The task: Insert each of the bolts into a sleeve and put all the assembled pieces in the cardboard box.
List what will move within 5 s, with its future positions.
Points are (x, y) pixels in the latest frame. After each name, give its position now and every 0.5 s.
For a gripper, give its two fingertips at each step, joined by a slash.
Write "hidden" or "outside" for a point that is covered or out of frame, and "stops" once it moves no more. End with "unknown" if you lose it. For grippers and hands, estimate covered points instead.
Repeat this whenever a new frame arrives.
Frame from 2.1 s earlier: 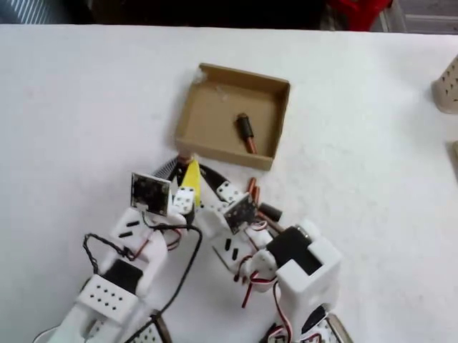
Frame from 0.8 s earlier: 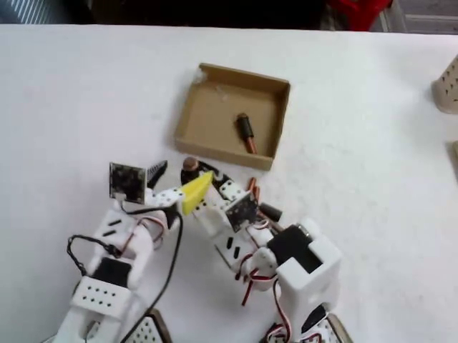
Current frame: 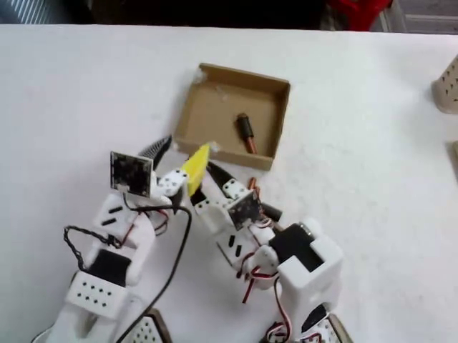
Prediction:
copper bolt: (196, 174) (198, 173) (204, 173) (215, 170) (229, 164) (242, 157) (245, 134) (251, 119) (254, 122) (256, 127) (258, 131)
black sleeve: (195, 171) (197, 171) (203, 171) (214, 168) (228, 162) (242, 155) (245, 132) (250, 115) hidden hidden hidden
left gripper: (172, 135)/(209, 144) (158, 142)/(166, 144) (139, 184)/(148, 185) (129, 205)/(138, 205) (125, 211)/(133, 212) stops
right gripper: (185, 169)/(203, 160) (188, 168)/(205, 159) (194, 167)/(211, 159) (206, 164)/(223, 157) (220, 159)/(238, 153) (234, 152)/(250, 148) (237, 132)/(254, 128) (242, 117)/(259, 113) (245, 119)/(262, 115) (247, 122)/(264, 119) (251, 127)/(268, 124)

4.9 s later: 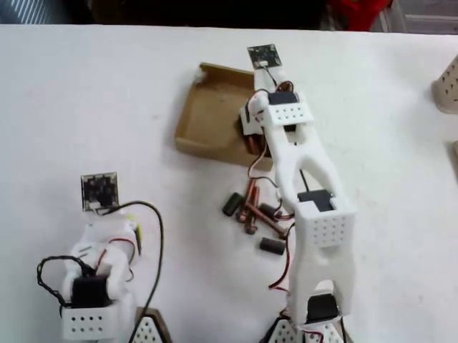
copper bolt: (268, 222) (268, 222) (268, 222) (268, 222) hidden hidden hidden hidden (279, 219) stops
left gripper: (123, 214)/(132, 214) (122, 214)/(130, 214) (121, 214)/(129, 214) (120, 214)/(129, 214) (120, 214)/(129, 214) (120, 214)/(129, 214) (120, 214)/(129, 214) (120, 214)/(129, 215) (120, 215)/(129, 216) (120, 219)/(129, 220) (120, 228)/(129, 230)
right gripper: (249, 124)/(266, 121) (256, 135)/(273, 133) (264, 146)/(281, 144) (268, 195)/(283, 189) (262, 238)/(274, 222) (264, 247)/(276, 227) (267, 250)/(276, 234) (273, 248)/(280, 236) (282, 239)/(292, 228) (307, 230)/(320, 223) (345, 227)/(361, 223)

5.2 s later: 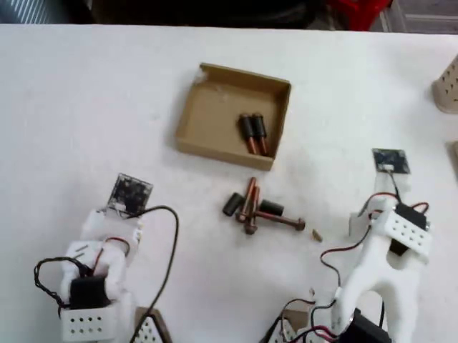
left gripper: (120, 233)/(129, 235) (117, 218)/(126, 221) (182, 221)/(187, 229) (246, 227)/(247, 249) (272, 214)/(269, 237) (282, 215)/(279, 234) (287, 219)/(284, 233) (292, 208)/(292, 220) (297, 187)/(301, 199) (247, 139)/(256, 147) (182, 113)/(194, 118)
right gripper: (362, 227)/(378, 225) (428, 255)/(441, 264) outside outside outside outside outside outside outside outside outside

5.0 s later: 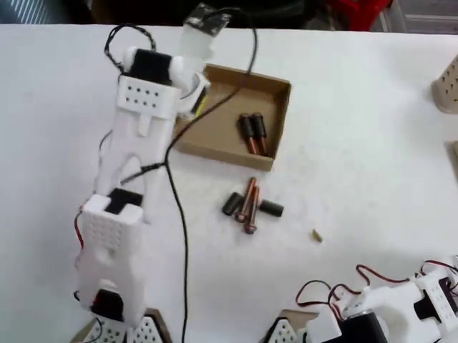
black sleeve: hidden hidden hidden (291, 153) (234, 156) (216, 154) (200, 159) (186, 169) (182, 175) (176, 177) (171, 176)
left gripper: (182, 113)/(194, 118) (133, 141)/(146, 145) (104, 172)/(117, 173) (79, 195)/(93, 195) (75, 190)/(89, 190) (74, 186)/(88, 185) (73, 182)/(88, 181) (72, 176)/(87, 175) (74, 156)/(88, 155) (87, 131)/(101, 131) (116, 127)/(131, 126)
right gripper: outside (417, 234)/(432, 242) (348, 189)/(365, 191) (282, 153)/(300, 150) (223, 156)/(243, 148) (206, 154)/(224, 145) (190, 159)/(208, 151) (176, 169)/(194, 161) (172, 175)/(190, 168) (167, 177)/(184, 170) (162, 176)/(179, 168)

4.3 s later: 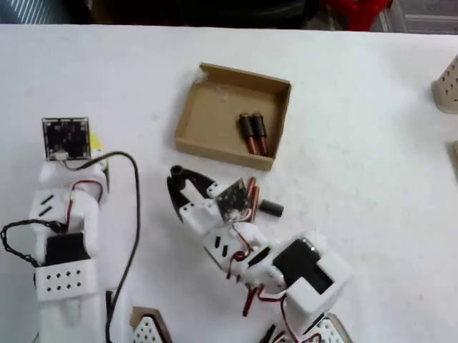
copper bolt: hidden hidden (150, 136) (156, 140) (158, 143) (156, 145) (156, 148) (159, 153) (162, 159) (167, 163) (170, 165)
black sleeve: (178, 178) (173, 177) (167, 175) hidden hidden hidden (167, 172) stops
left gripper: (77, 133)/(92, 132) (106, 129)/(121, 128) (136, 124)/(151, 123) (145, 128)/(161, 127) (148, 132)/(164, 131) (146, 133)/(162, 132) (145, 136)/(161, 135) (148, 142)/(164, 142) (151, 148)/(167, 148) (155, 155)/(182, 156) (158, 158)/(193, 160)
right gripper: (169, 178)/(186, 170) (164, 177)/(181, 168) (159, 175)/(175, 167) (159, 175)/(175, 167) (159, 174)/(176, 166) (159, 173)/(176, 165) (159, 172)/(175, 164) (159, 173)/(176, 164) (159, 173)/(176, 165) (159, 171)/(176, 163) (159, 170)/(176, 161)

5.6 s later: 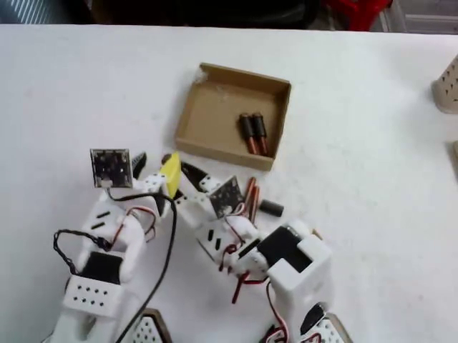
copper bolt: (172, 171) (172, 172) (174, 173) (189, 169) (218, 154) (230, 145) (232, 138) (234, 132) hidden hidden hidden
black sleeve: (169, 170) hidden (172, 172) (187, 168) (216, 153) hidden hidden hidden hidden hidden hidden
left gripper: (145, 152)/(177, 151) (142, 144)/(175, 139) (121, 152)/(127, 153) (99, 174)/(105, 175) (103, 201)/(111, 200) (106, 216)/(113, 215) (106, 222)/(114, 222) (107, 229)/(114, 229) stops
right gripper: (160, 170)/(177, 161) (160, 170)/(178, 162) (163, 171)/(180, 163) (178, 167)/(195, 159) (207, 152)/(225, 147) (220, 142)/(238, 137) (222, 134)/(239, 130) (224, 126)/(241, 122) (228, 129)/(245, 124) (232, 135)/(250, 130) (235, 140)/(254, 134)

